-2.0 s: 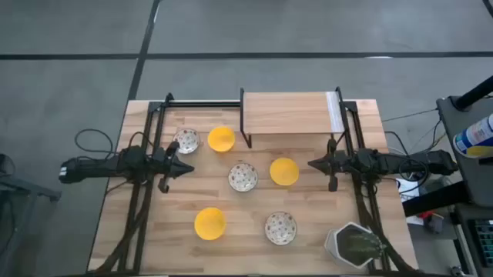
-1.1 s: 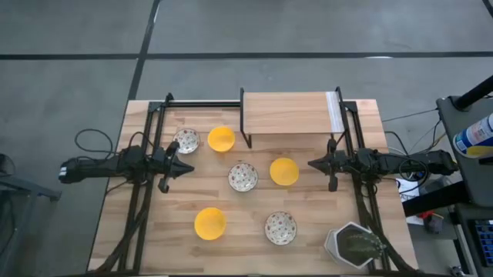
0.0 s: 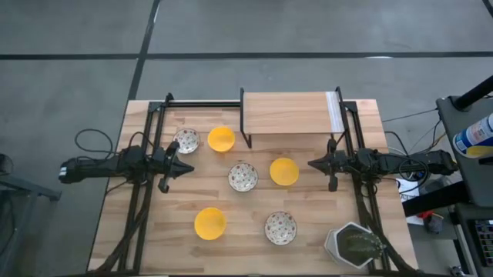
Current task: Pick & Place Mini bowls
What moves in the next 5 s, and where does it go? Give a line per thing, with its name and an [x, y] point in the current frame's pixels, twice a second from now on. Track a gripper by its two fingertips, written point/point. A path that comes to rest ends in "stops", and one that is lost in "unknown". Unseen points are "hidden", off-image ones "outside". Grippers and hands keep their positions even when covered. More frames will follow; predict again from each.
yellow mini bowl: [284, 172] [284, 172] [284, 172] [284, 172] [284, 172] [285, 172] [285, 176] [283, 180] [284, 161] [304, 124] [316, 108]
robot's right gripper: [308, 163]/[308, 163] [309, 161]/[309, 161] [306, 159]/[306, 159] [293, 163]/[293, 163] [291, 178]/[297, 178] [294, 180]/[300, 178] [294, 179]/[298, 178] [294, 179]/[294, 179] [294, 156]/[294, 156] [320, 117]/[320, 117] [328, 107]/[328, 107]

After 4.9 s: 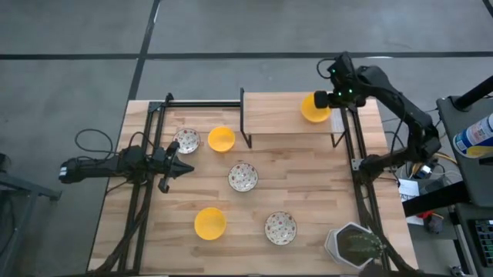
white patterned mini bowl: [280, 229] [280, 229] [280, 229] [280, 229] [280, 229] [280, 229] [280, 229] [280, 229] [280, 229] [284, 223] [278, 192]
robot's right gripper: [328, 107]/[328, 107] [326, 108]/[326, 108] [329, 105]/[334, 105] [324, 103]/[331, 102] [310, 115]/[315, 111] [286, 155]/[287, 149] [280, 198]/[280, 191] [283, 215]/[282, 209] [283, 217]/[282, 212] [284, 210]/[284, 210] [283, 184]/[283, 184]

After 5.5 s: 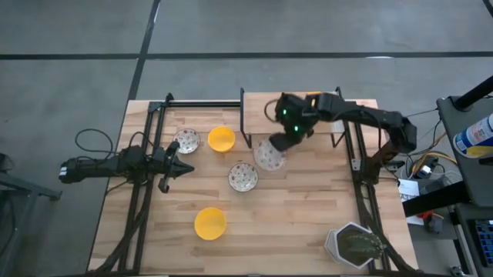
white patterned mini bowl: [270, 155] [267, 132] [264, 109] stops
robot's right gripper: [279, 149]/[279, 149] [278, 114]/[278, 114] [276, 109]/[276, 109] [277, 110]/[277, 110] [275, 109]/[279, 108] [278, 108]/[282, 107] [267, 125]/[267, 125] [246, 168]/[246, 166] [245, 184]/[244, 174] [254, 193]/[251, 185] [255, 192]/[251, 185]

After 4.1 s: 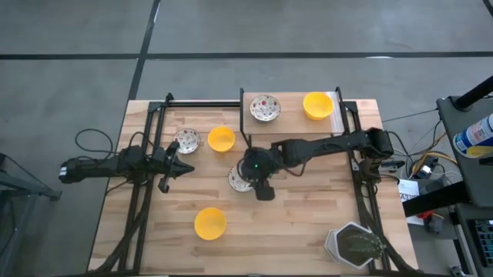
white patterned mini bowl: [243, 177] [243, 177] [243, 177] [243, 177] [243, 176] [244, 174] [244, 173] [243, 173] [247, 171] [252, 169] [260, 149]
robot's right gripper: [249, 187]/[247, 178] [253, 194]/[250, 186] [255, 192]/[251, 185] [250, 190]/[248, 185] [252, 186]/[251, 185] [249, 183]/[249, 183] [249, 185]/[249, 184] [250, 187]/[248, 181] [253, 183]/[253, 181] [258, 182]/[258, 182] [267, 162]/[267, 162]

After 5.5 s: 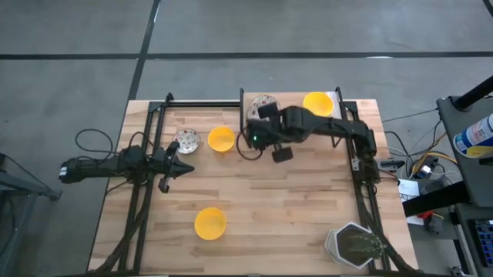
white patterned mini bowl: [263, 115] [266, 99] [264, 102] hidden hidden hidden [263, 104] stops
robot's left gripper: [194, 169]/[194, 169] [194, 169]/[194, 169] [194, 169]/[194, 169] [194, 169]/[194, 169] [194, 169]/[194, 169] [194, 169]/[194, 169] [194, 169]/[194, 169] [194, 169]/[194, 169] [192, 167]/[192, 167] [185, 158]/[185, 158] [183, 144]/[183, 144]
robot's right gripper: [269, 133]/[269, 133] [274, 113]/[274, 113] [271, 118]/[271, 118] [271, 117]/[271, 116] [271, 113]/[270, 109] [269, 112]/[268, 107] [259, 119]/[259, 119] [257, 117]/[257, 117] [259, 141]/[259, 141] [278, 156]/[278, 156] [298, 162]/[298, 162]

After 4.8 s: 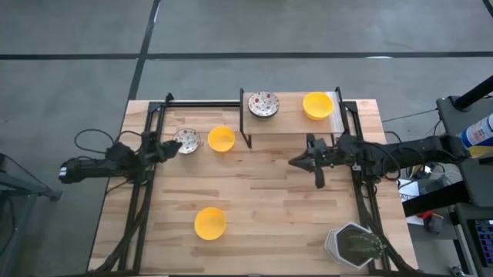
yellow mini bowl: [210, 223] [210, 223] [210, 223] [210, 223] [210, 223] [210, 223] [210, 223] [210, 223] [212, 220] [222, 202] [236, 173]
robot's left gripper: [182, 144]/[182, 144] [187, 143]/[187, 143] [206, 139]/[206, 139] [213, 150]/[213, 153] [213, 191]/[214, 198] [213, 201]/[214, 208] [216, 206]/[217, 214] [216, 208]/[216, 213] [216, 209]/[216, 210] [224, 197]/[224, 197] [235, 166]/[235, 166]
robot's right gripper: [288, 163]/[288, 162] [307, 162]/[307, 162] [311, 161]/[311, 161] [308, 164]/[308, 164] stops

